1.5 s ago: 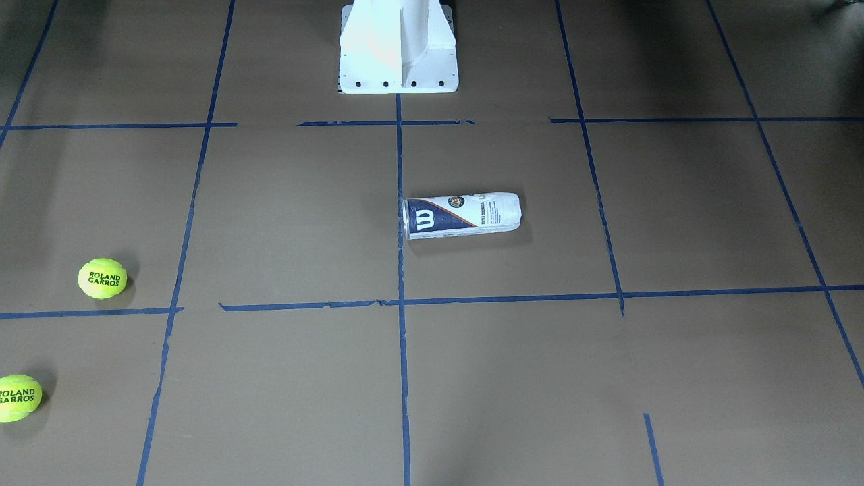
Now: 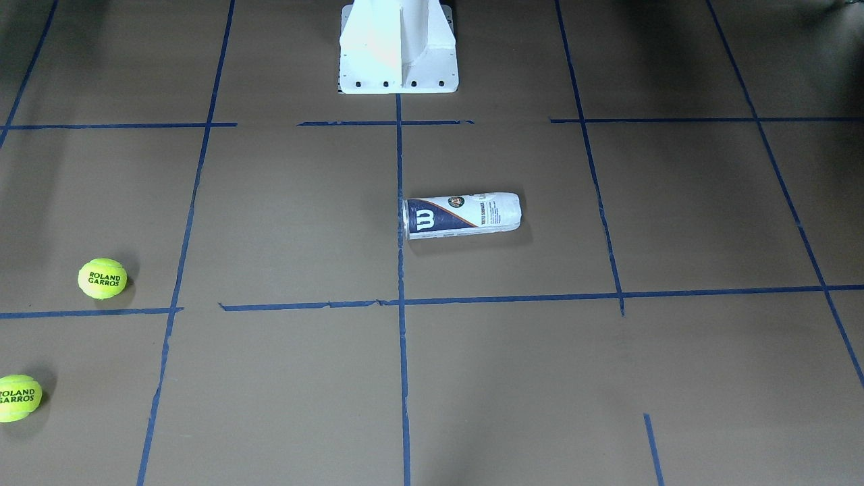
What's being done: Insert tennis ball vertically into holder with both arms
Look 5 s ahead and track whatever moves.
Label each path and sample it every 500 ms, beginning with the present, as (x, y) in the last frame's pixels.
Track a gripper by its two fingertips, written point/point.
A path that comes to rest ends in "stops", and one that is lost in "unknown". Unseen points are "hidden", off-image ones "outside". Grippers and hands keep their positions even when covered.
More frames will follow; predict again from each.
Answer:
robot's left gripper: outside (830, 247)/(772, 213) (649, 249)/(606, 203) (502, 223)/(470, 177) (438, 202)/(418, 162) (429, 214)/(419, 176) (422, 222)/(415, 185) (425, 230)/(417, 194) (426, 245)/(419, 209) (426, 249)/(419, 213) (423, 245)/(417, 219)

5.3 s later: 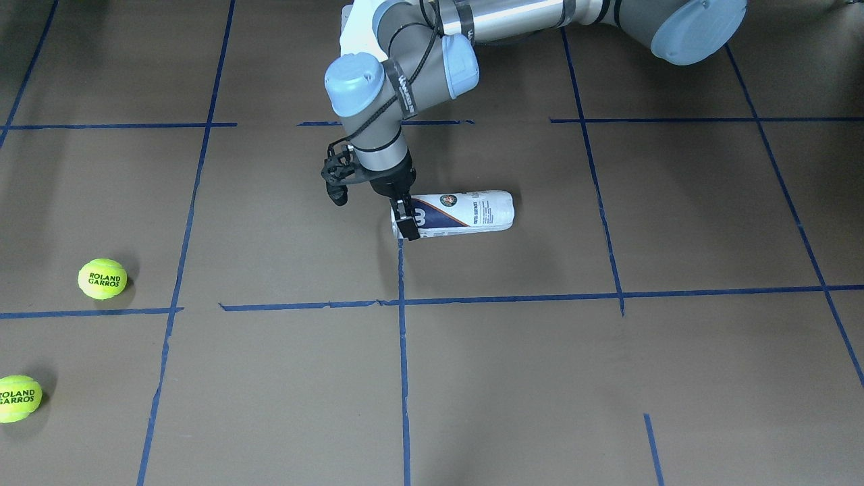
clear tennis ball can: (454, 215) (424, 204) (395, 193) (366, 181) (375, 186) (385, 193) (391, 205) (397, 217) stops
robot's left gripper: (414, 239)/(409, 217) (382, 220)/(373, 195) (338, 207)/(323, 177) (347, 195)/(332, 161) (367, 191)/(353, 157) (378, 214)/(363, 182) (388, 227)/(371, 193) (395, 234)/(374, 196) stops
robot's right gripper: outside outside outside outside outside outside outside outside outside outside (28, 207)/outside

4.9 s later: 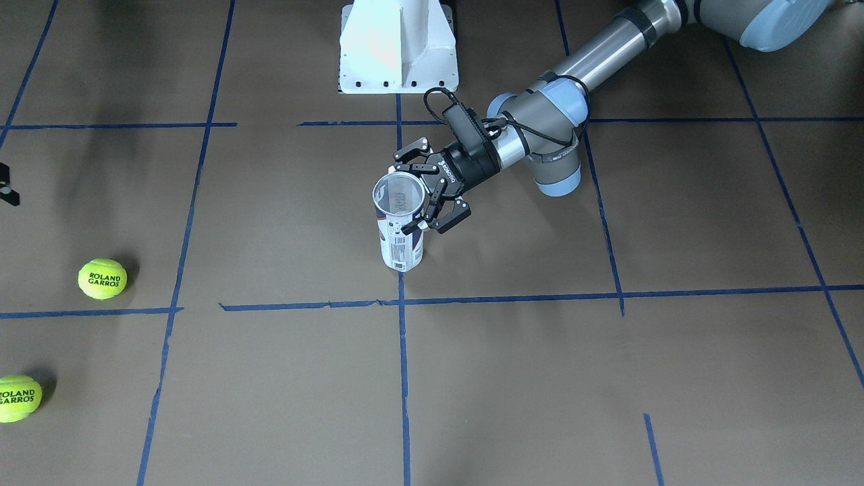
yellow tennis ball: (103, 278) (103, 278) (103, 278) (113, 274) (123, 269) (153, 253) (238, 203) (315, 161) (361, 151) (377, 164) (388, 181)
robot's right gripper: (15, 200)/outside (85, 256)/(28, 275) (122, 266)/(68, 285) (133, 268)/(83, 286) (140, 275)/(103, 288) (167, 258)/(128, 270) (258, 202)/(217, 210) (348, 164)/(306, 167) (399, 165)/(356, 166) (413, 182)/(371, 181) (419, 181)/(371, 180)

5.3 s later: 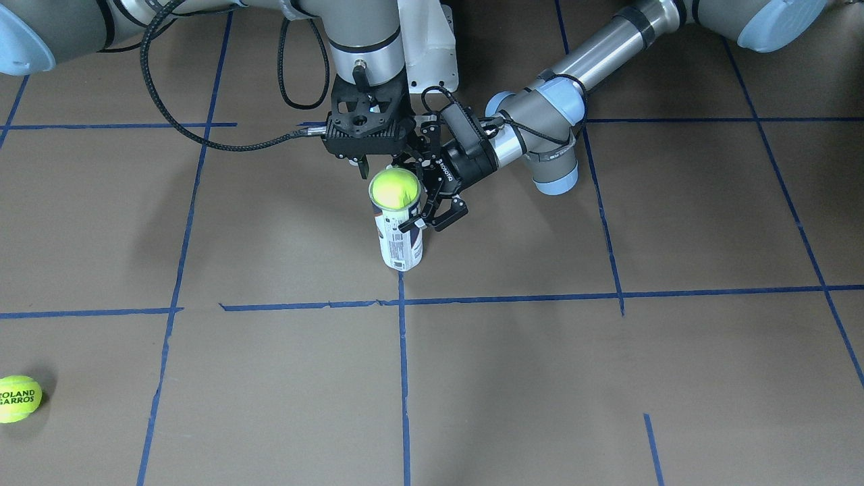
yellow tennis ball: (394, 189) (396, 213) (399, 237) (400, 246) stops
yellow tennis ball: (16, 398) (16, 398) (16, 398) (16, 398) (16, 398) (16, 398) (16, 398) (16, 398) (15, 400) (15, 402) (36, 396)
robot's right gripper: (422, 178)/(368, 178) (421, 177)/(361, 178) (359, 207)/(296, 211) (245, 250)/(177, 261) (124, 282)/(54, 302) (65, 332)/outside (23, 356)/outside (32, 371)/outside (37, 377)/outside (33, 384)/outside (48, 389)/(2, 409)

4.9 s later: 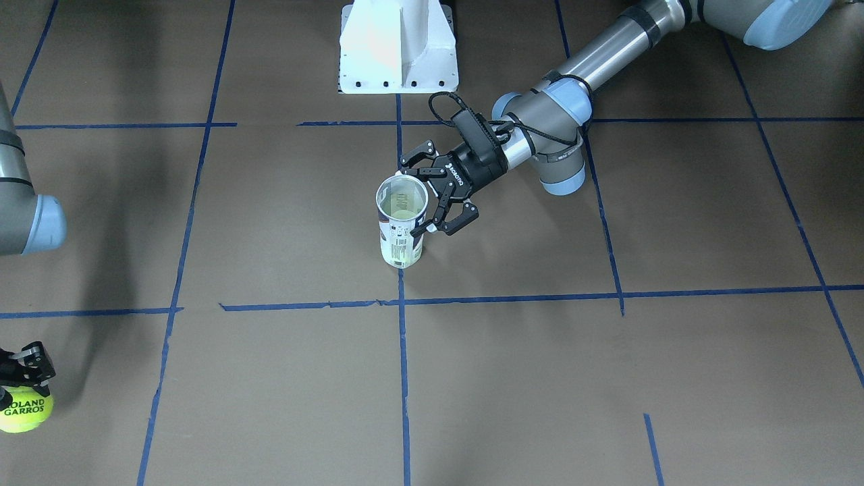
yellow tennis ball: (24, 406) (91, 345) (182, 278) (327, 200) (368, 187) (403, 178) (404, 207) (402, 222) stops
robot's left gripper: (408, 236)/(384, 199) (408, 236)/(384, 198) (407, 236)/(384, 198) (407, 237)/(383, 199) (406, 237)/(382, 199) (406, 237)/(382, 199) (406, 237)/(383, 199) (406, 237)/(383, 199) (404, 228)/(378, 184) (403, 216)/(374, 167) (435, 243)/(394, 195)
robot's right gripper: (44, 390)/outside (85, 360)/(37, 375) (202, 270)/(155, 278) (348, 199)/(303, 200) (427, 181)/(383, 179) (429, 179)/(387, 176) (435, 174)/(374, 170) (429, 170)/(367, 167) (379, 167)/(317, 170) (296, 190)/(231, 197) (188, 205)/(118, 218)

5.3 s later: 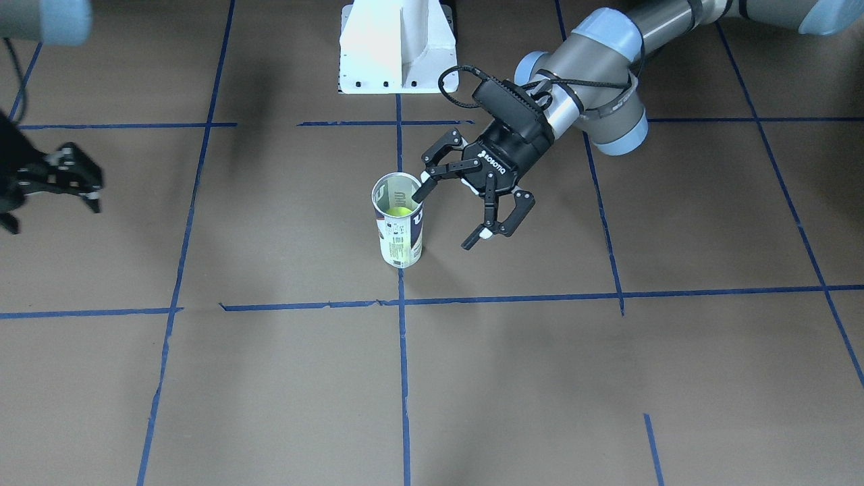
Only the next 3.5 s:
robot's left gripper: (460, 250)/(414, 206) (518, 250)/(467, 217) (633, 270)/(572, 243) (753, 250)/(689, 231) outside/(810, 195) outside/(846, 162) outside outside
robot's right gripper: (102, 209)/(29, 226) outside outside outside outside outside outside outside

